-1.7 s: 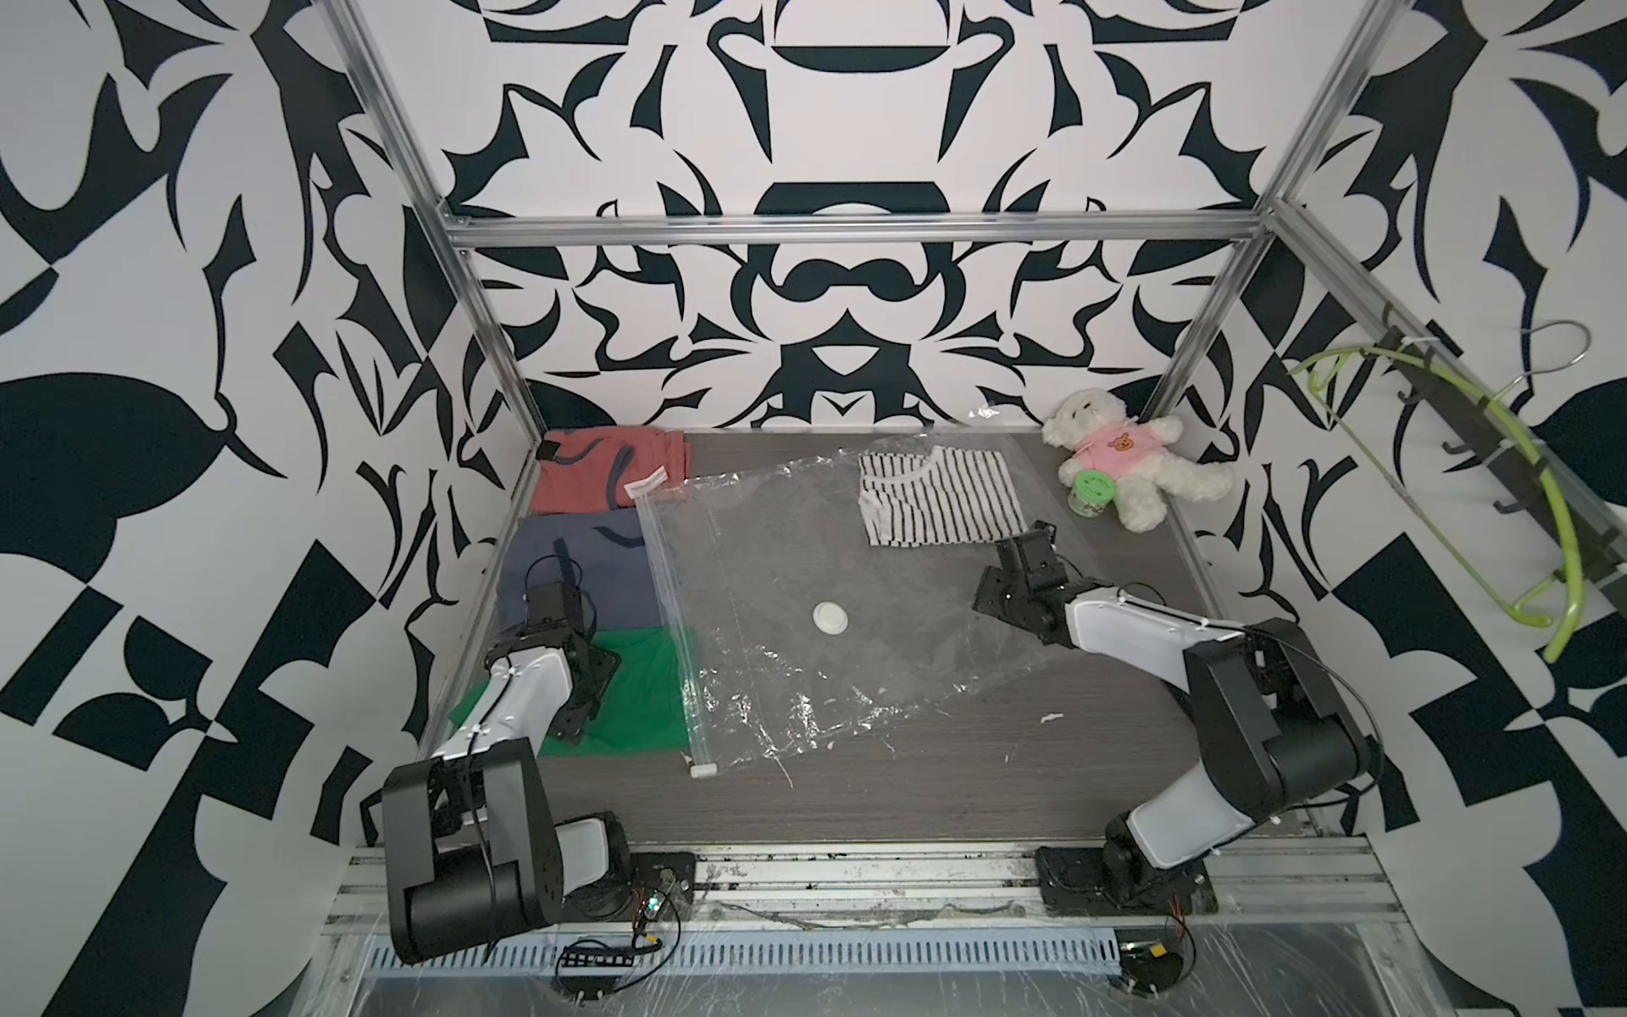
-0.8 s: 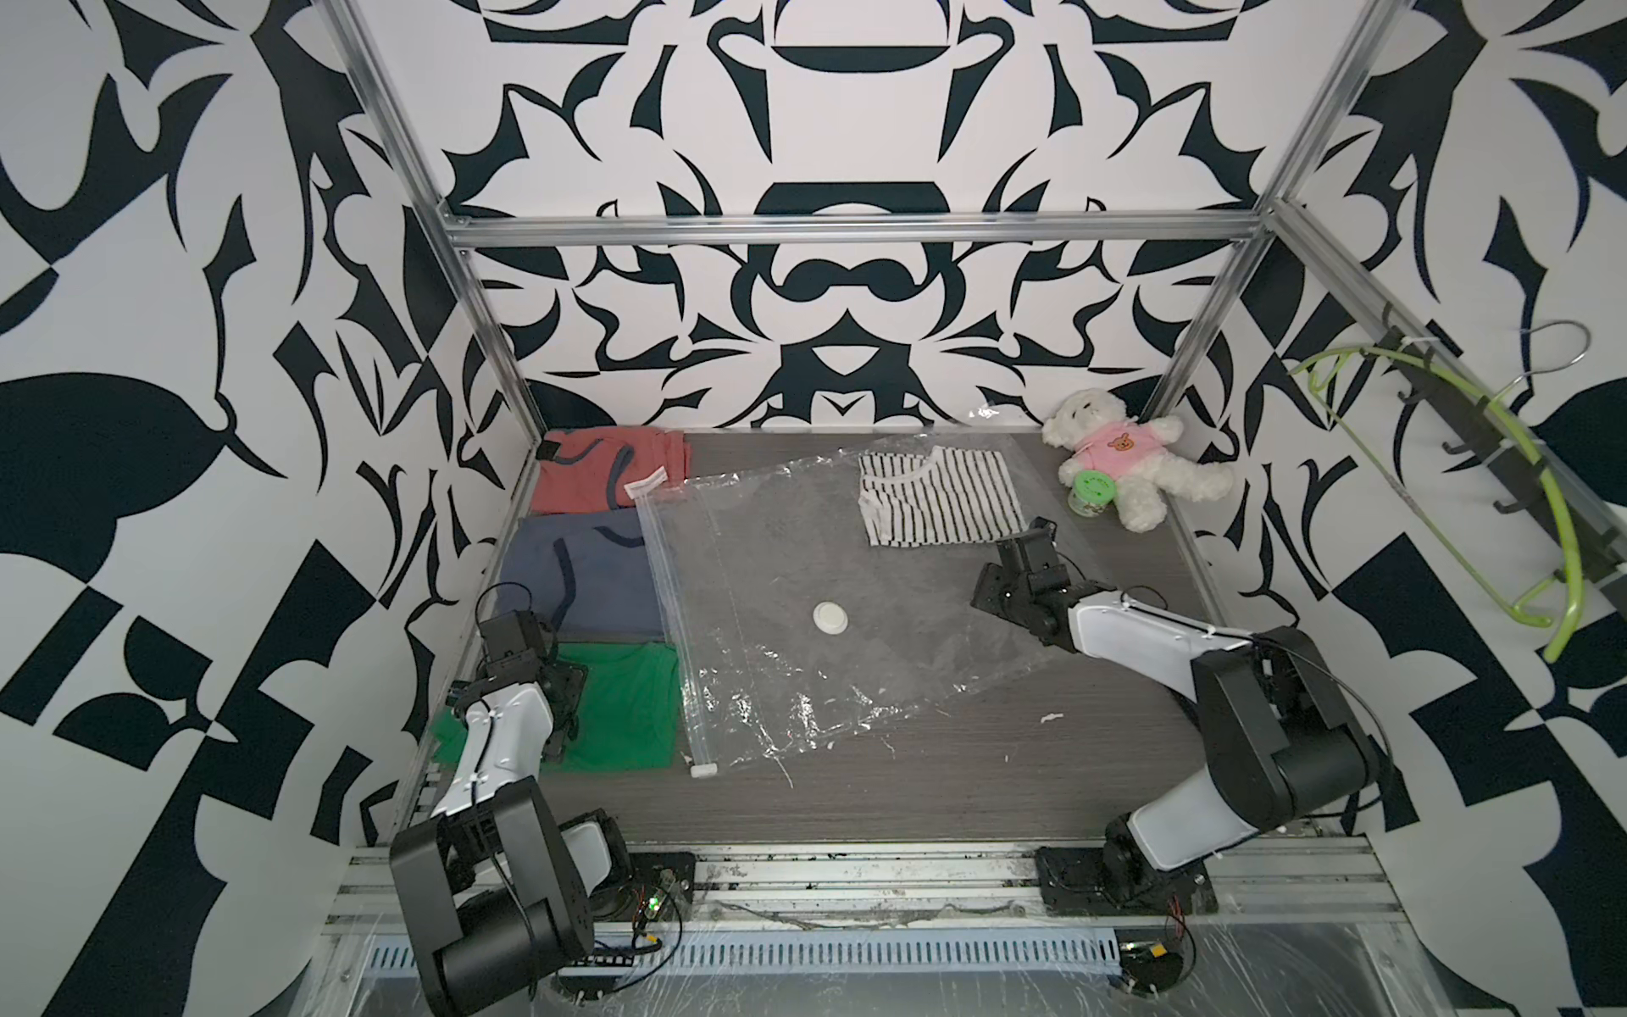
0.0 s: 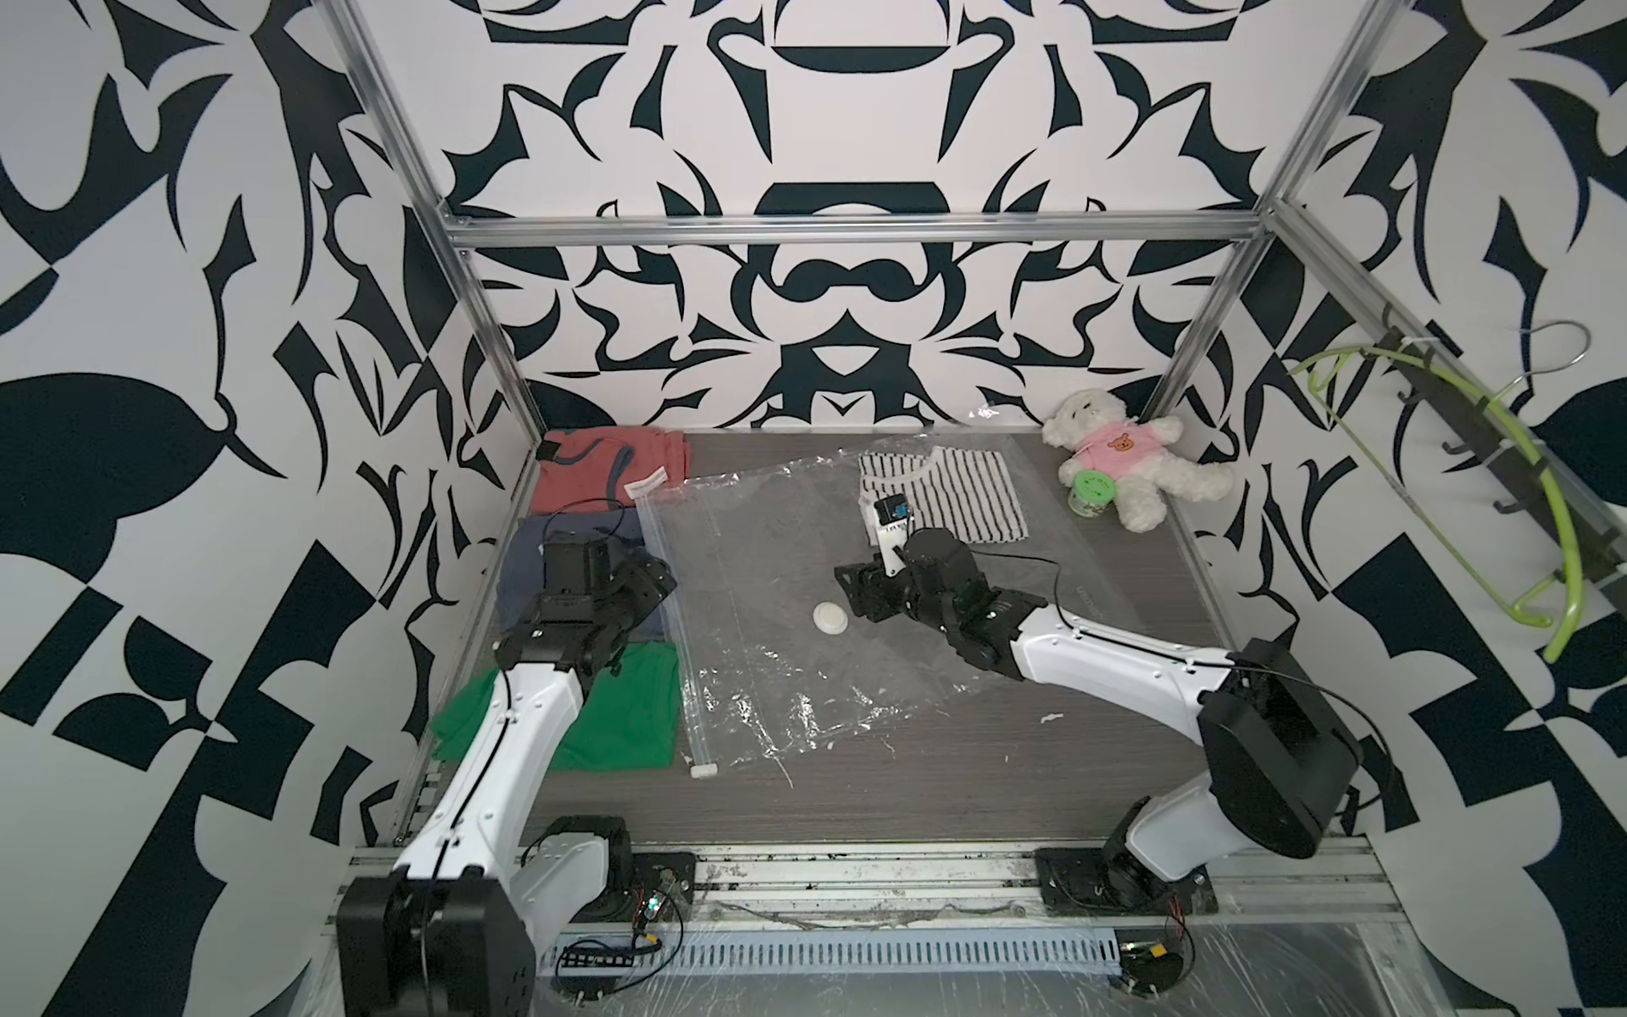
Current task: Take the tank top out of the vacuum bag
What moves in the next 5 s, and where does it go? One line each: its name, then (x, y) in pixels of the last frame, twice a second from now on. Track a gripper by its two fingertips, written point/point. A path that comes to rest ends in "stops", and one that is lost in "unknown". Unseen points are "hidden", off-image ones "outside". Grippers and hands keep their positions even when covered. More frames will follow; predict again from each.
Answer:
clear vacuum bag: (859, 585) (878, 580) (897, 574) (915, 567) stops
robot's left gripper: (624, 605)/(662, 566) (678, 607)/(698, 591) (774, 556)/(775, 556) (788, 542)/(789, 542) (790, 536)/(791, 536) (808, 537)/(808, 537) (814, 538)/(815, 538) (820, 535)/(821, 535) (710, 511)/(737, 489) (736, 569)/(750, 561) (787, 563)/(800, 557)
robot's right gripper: (840, 570)/(875, 558) (858, 549)/(897, 536) (872, 566)/(913, 554) (859, 582)/(900, 567) (802, 588)/(837, 581) (788, 590)/(824, 589) (801, 577)/(820, 578) (809, 571)/(809, 571) (821, 570)/(821, 570) (818, 566)/(818, 566) (815, 551)/(815, 551)

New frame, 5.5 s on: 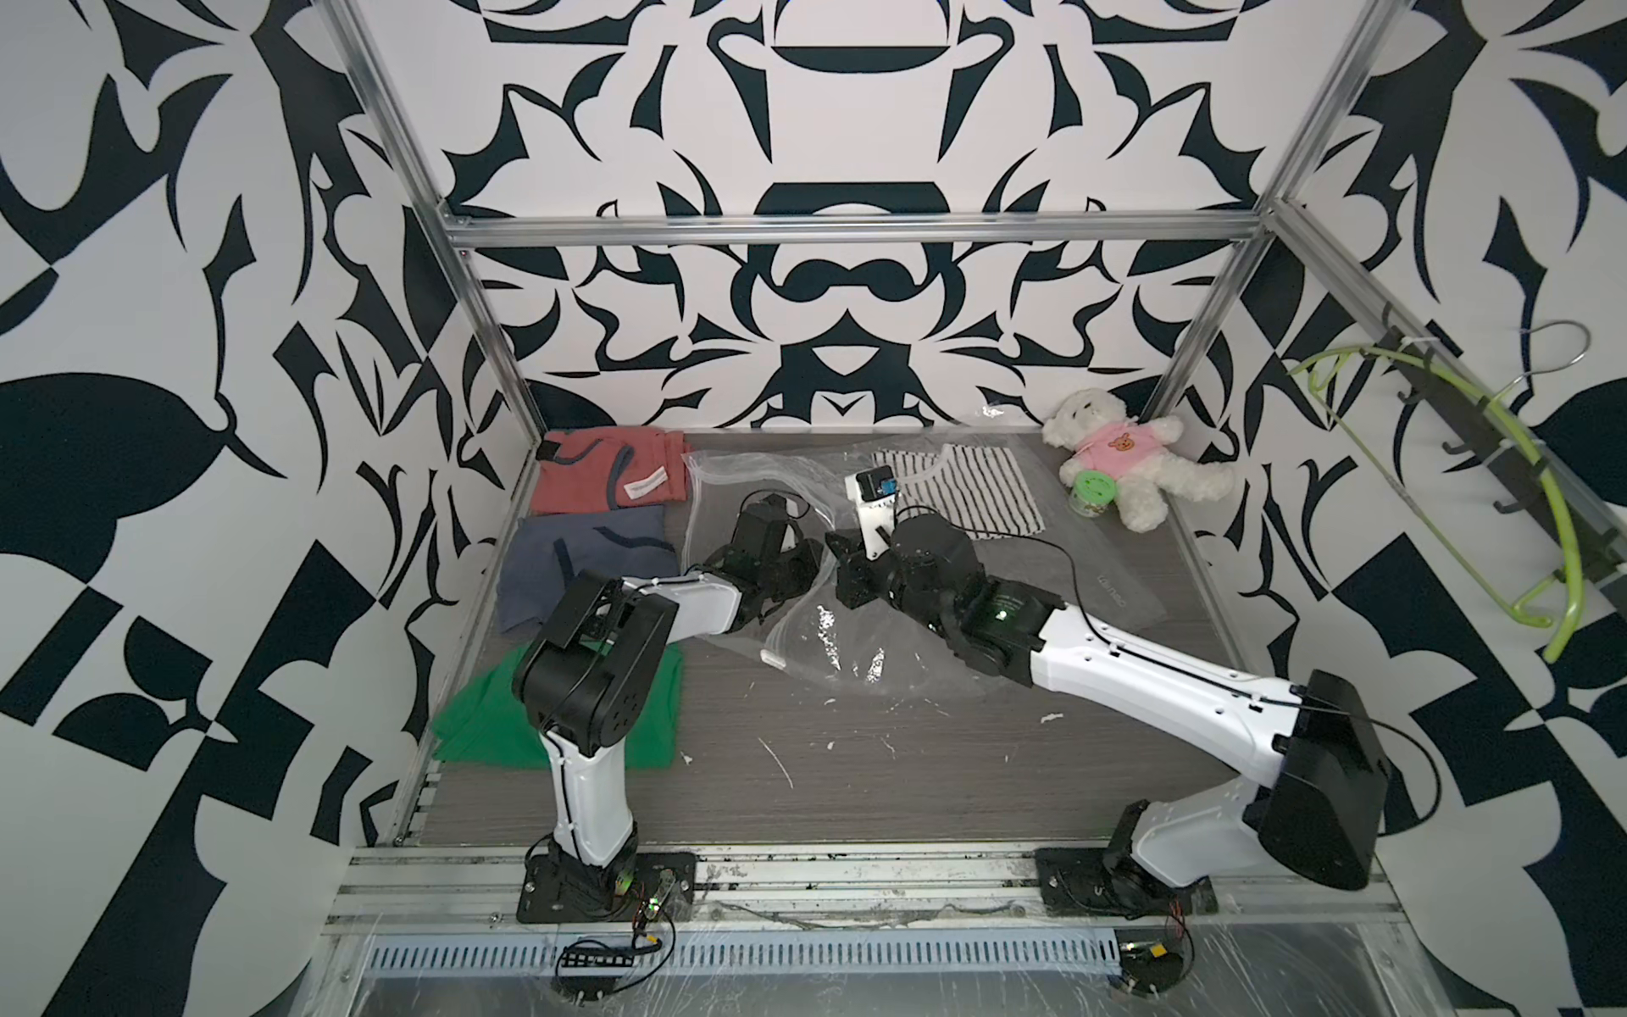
striped tank top: (958, 493) (963, 497) (967, 502) (970, 503) (974, 503) (977, 504) (978, 505) (976, 508) (969, 513) (955, 521) (942, 529)
robot's left gripper: (826, 564)/(838, 558) (854, 556)/(867, 550) (872, 549)/(885, 542) (887, 545)/(904, 536) (902, 540)/(921, 529) (908, 540)/(923, 531) (906, 537)/(909, 536) (907, 539)/(907, 539) (898, 547)/(898, 547) (885, 556)/(885, 556) (871, 569)/(871, 569)
robot's right gripper: (826, 537)/(826, 537) (826, 539)/(826, 539) (807, 566)/(807, 566) (800, 572)/(800, 572) (785, 584)/(785, 584) (784, 585)/(784, 585) (783, 580)/(783, 580) (799, 603)/(799, 603) (808, 605)/(808, 605) (821, 599)/(821, 599) (833, 594)/(833, 594)

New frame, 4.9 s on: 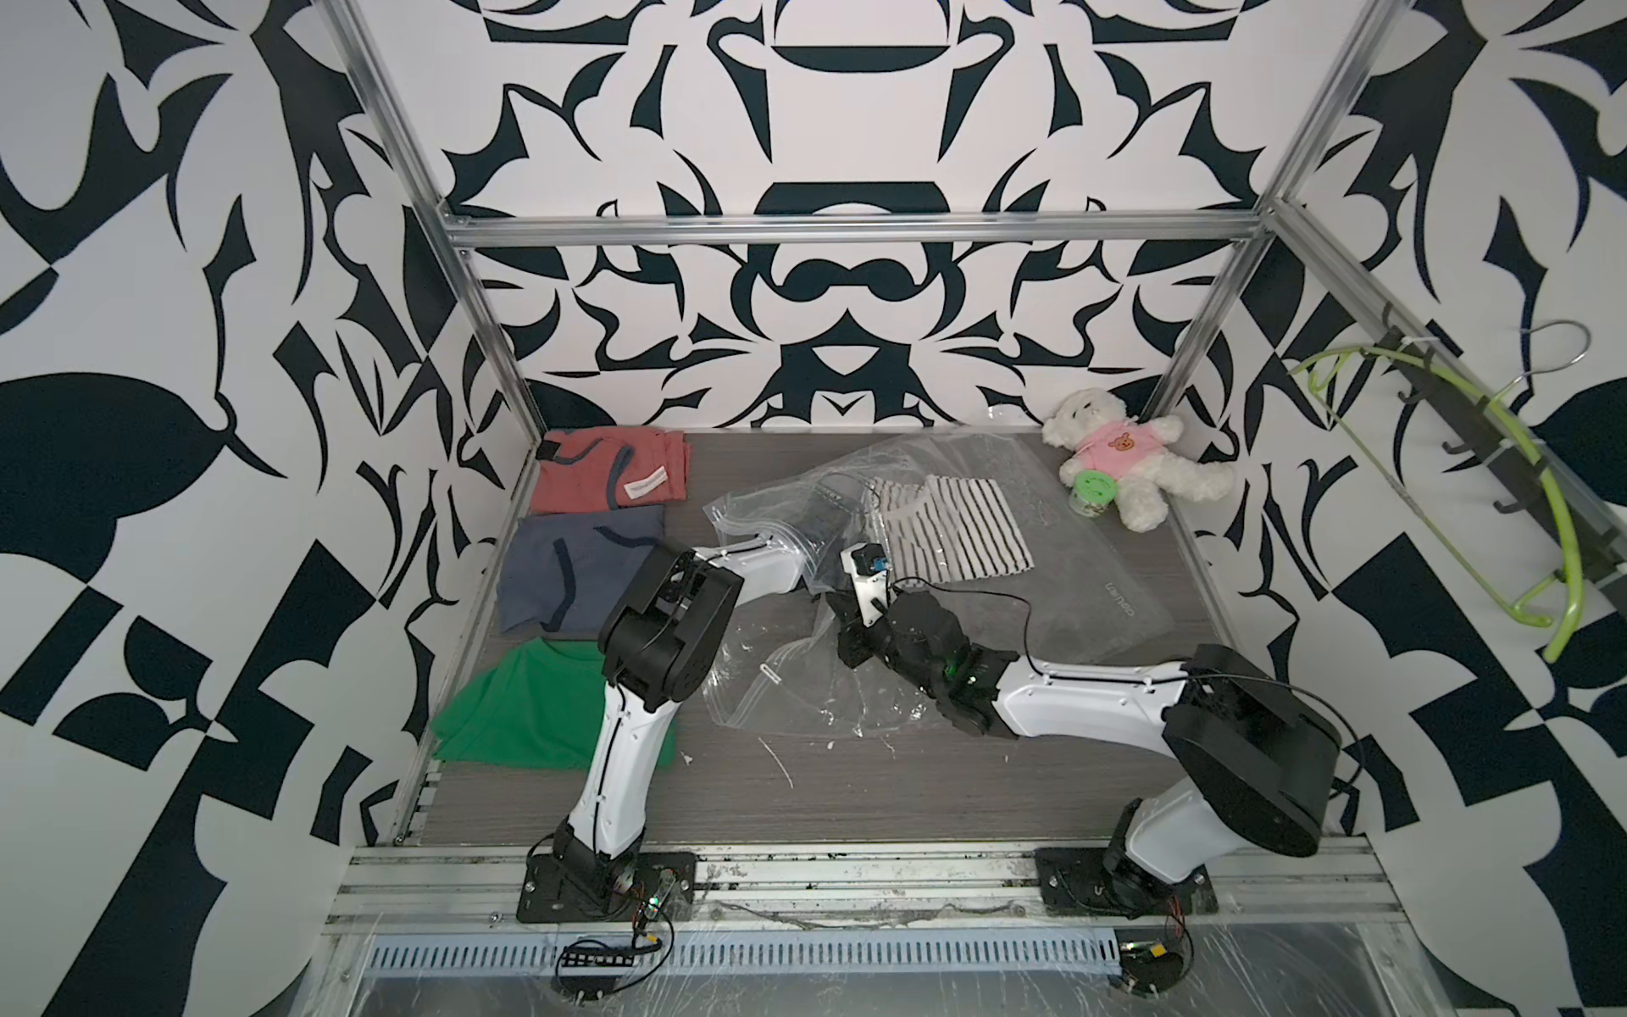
striped tank top: (943, 529) (940, 529) (930, 533) (918, 541) (908, 547) (897, 551) (886, 558) (880, 562) (874, 565) (868, 569) (853, 567)
robot's left gripper: (872, 570)/(872, 570) (865, 567)/(865, 567) (858, 572)/(858, 572) (847, 562)/(847, 562) (835, 585)/(835, 585) (831, 584)/(831, 584) (821, 596)/(821, 596) (812, 601)/(812, 601) (811, 602)/(811, 602) (809, 592)/(809, 592) (798, 572)/(798, 572)
robot's right gripper: (830, 593)/(830, 593) (844, 587)/(844, 587) (842, 564)/(842, 564) (847, 567)/(847, 567) (867, 561)/(867, 561) (869, 549)/(869, 549) (871, 556)/(871, 556) (884, 551)/(884, 551) (915, 551)/(915, 551) (895, 570)/(895, 570) (859, 567)/(888, 573)

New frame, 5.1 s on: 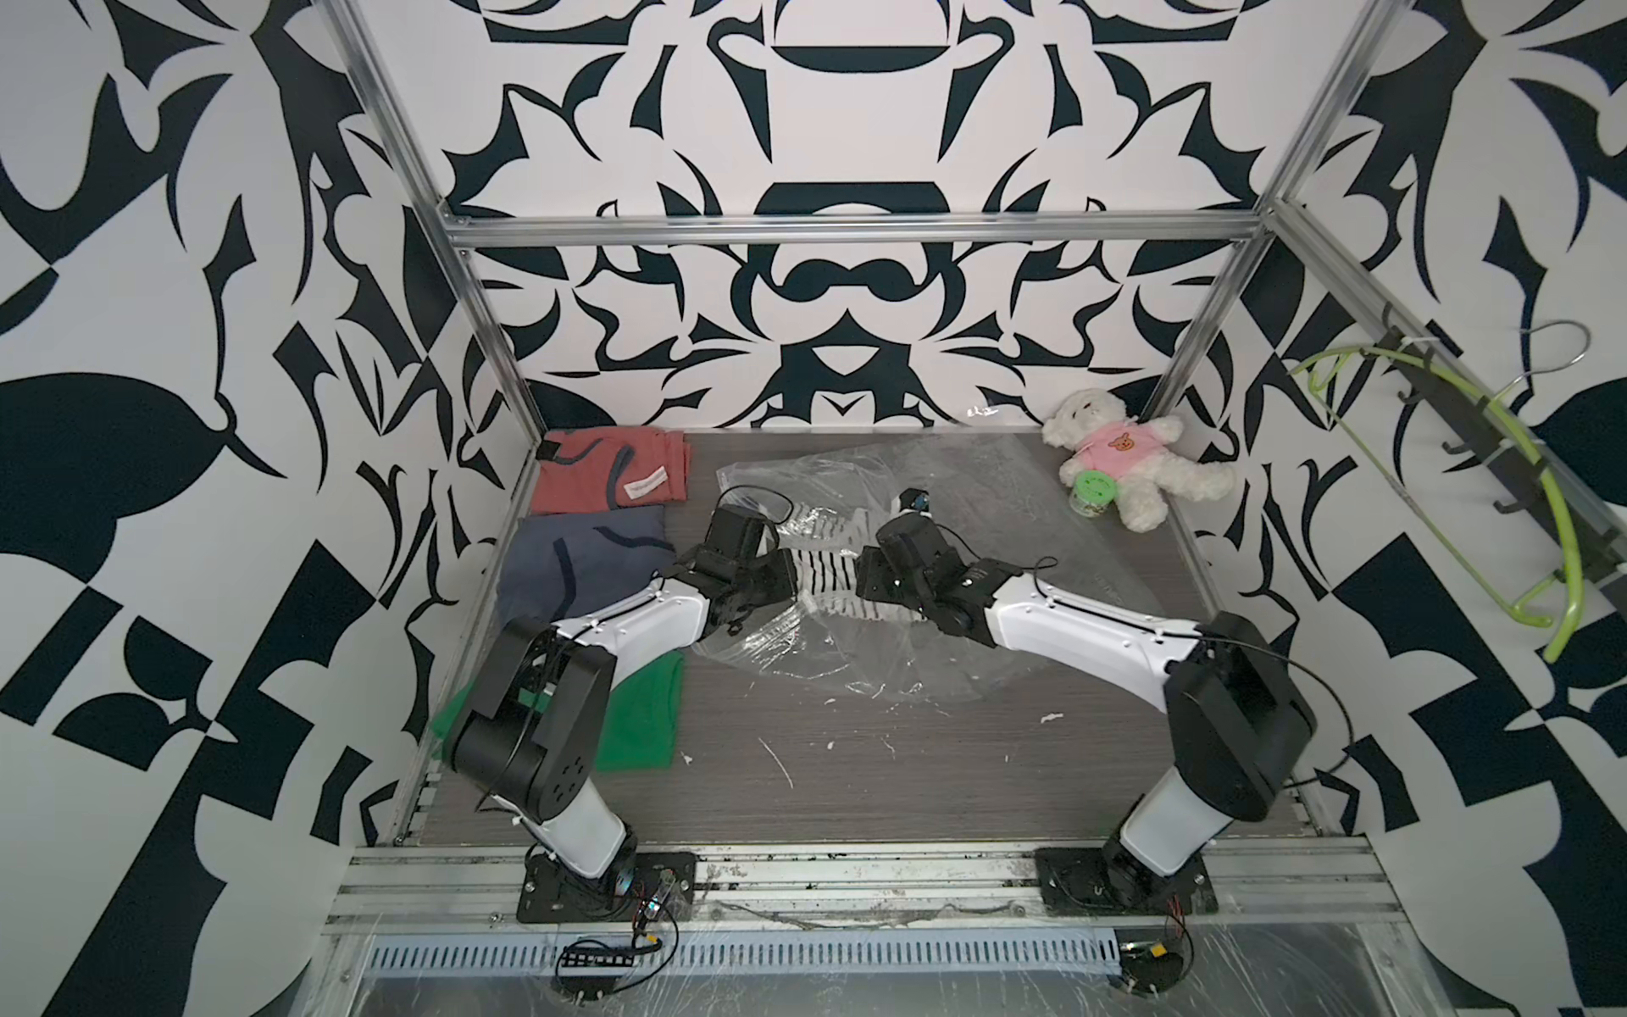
striped tank top: (849, 567) (844, 564) (831, 577) (814, 588) (793, 600) (766, 613) (740, 625) (729, 629) stops
clear vacuum bag: (913, 557) (900, 564) (894, 573) (887, 579) (881, 585) (879, 590) stops
robot's left gripper: (791, 572)/(791, 572) (776, 564)/(776, 564) (756, 581)/(756, 581) (740, 601)/(740, 601) (719, 614)/(719, 614) (687, 613)/(687, 613) (650, 639)/(650, 639) (628, 656)/(645, 645) (615, 629)/(660, 603) (626, 636)/(671, 612) (615, 645)/(659, 617)
robot's right gripper: (859, 563)/(891, 568) (939, 522)/(980, 538) (976, 565)/(1006, 587) (925, 568)/(954, 579) (923, 590)/(953, 600) stops

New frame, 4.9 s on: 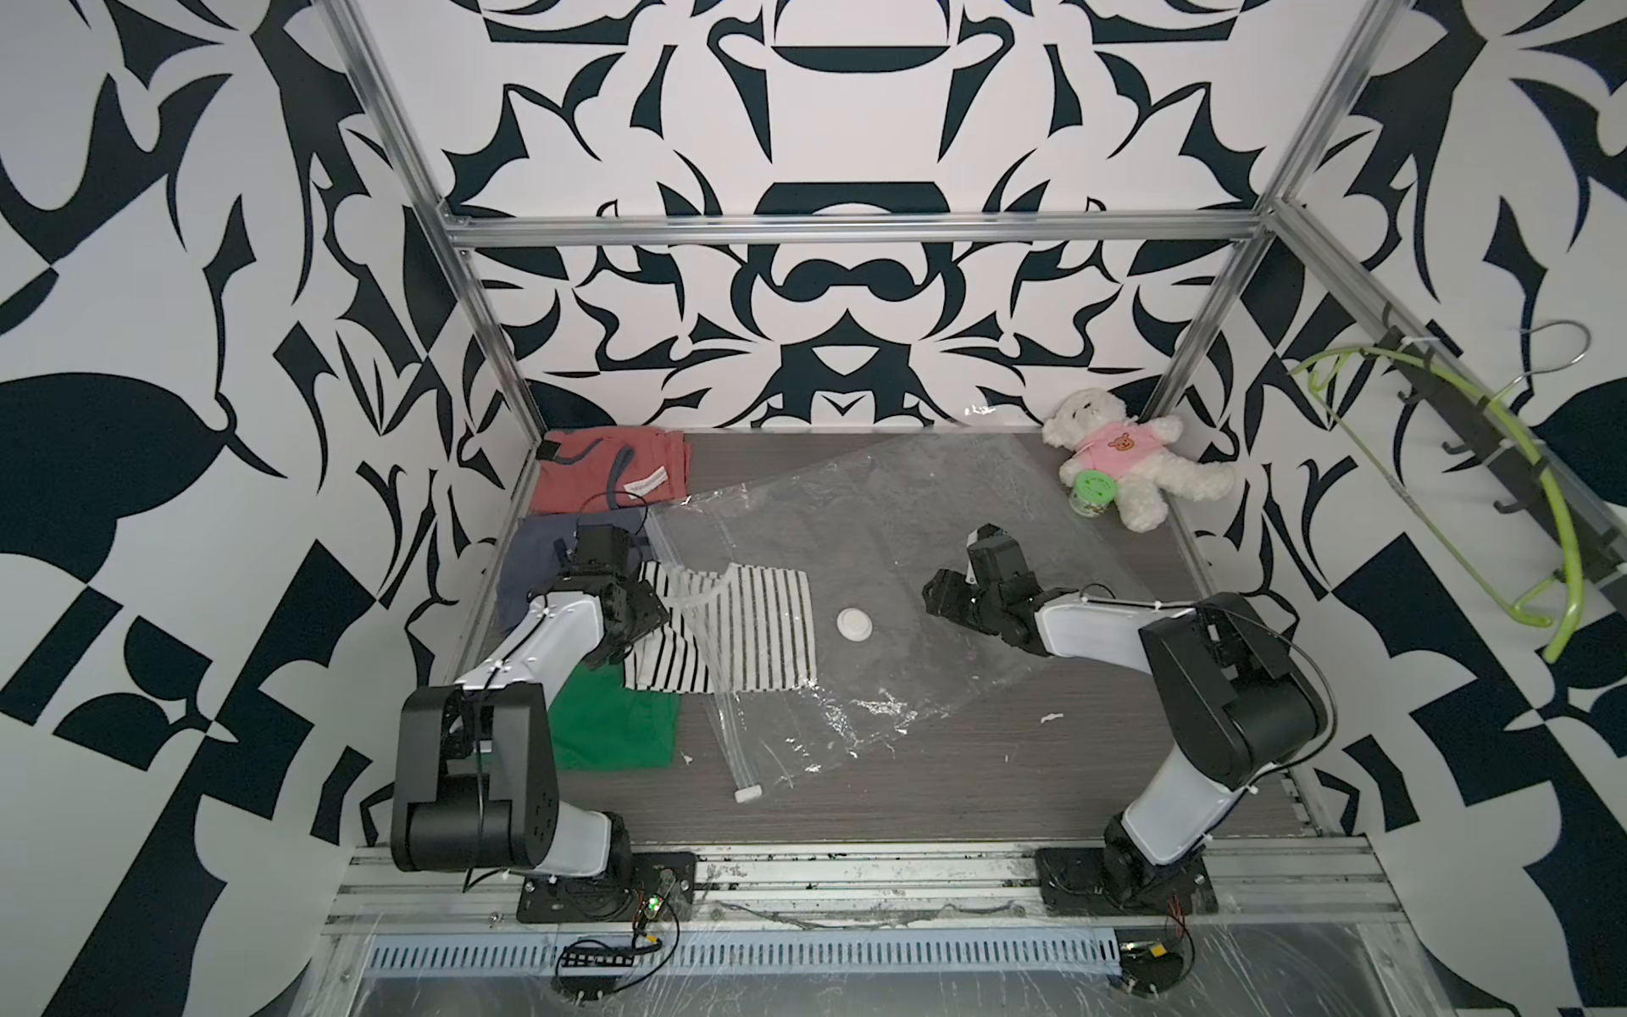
striped tank top: (722, 631) (721, 630) (720, 628) (695, 619) (648, 597) (625, 516) (752, 427) (857, 435) (786, 475) stops
robot's left gripper: (607, 644)/(652, 615) (643, 640)/(675, 619) (659, 628)/(661, 627) (633, 612)/(636, 610) (603, 542)/(606, 540) (593, 431)/(597, 430) (732, 354)/(735, 353) (816, 384)/(818, 382) (736, 466)/(738, 465) (730, 462)/(736, 460) (708, 454)/(735, 450)

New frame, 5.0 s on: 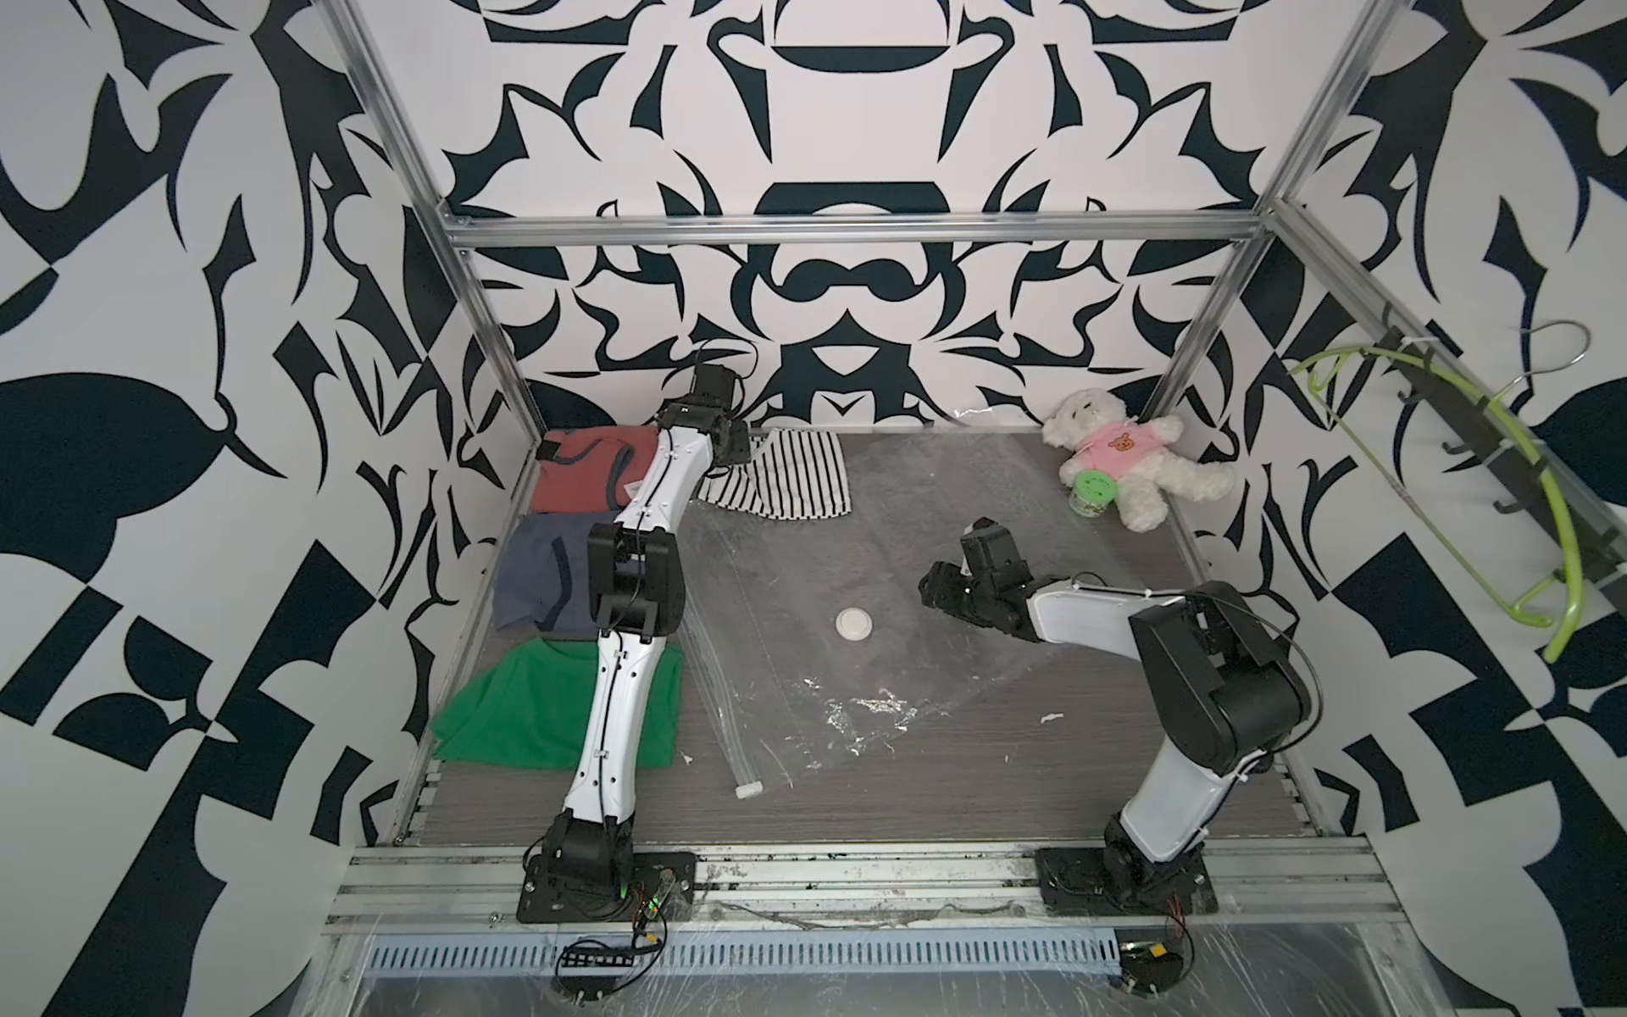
robot's left gripper: (708, 454)/(735, 450) (689, 421)/(724, 418) (743, 460)/(772, 451) (760, 468)/(787, 455) (764, 467)/(791, 454) (740, 465)/(772, 451) (725, 469)/(765, 453) (646, 477)/(709, 455) (556, 619)/(624, 592) (556, 617)/(620, 595) (600, 605)/(663, 595)
robot's right gripper: (920, 586)/(949, 598) (920, 585)/(948, 597) (908, 591)/(937, 599) (910, 587)/(940, 593) (912, 582)/(941, 589) (911, 582)/(941, 589) (905, 585)/(944, 586) (926, 547)/(989, 540) (1030, 544)/(1097, 556) (1052, 572)/(1117, 584) (1026, 599)/(1088, 598)

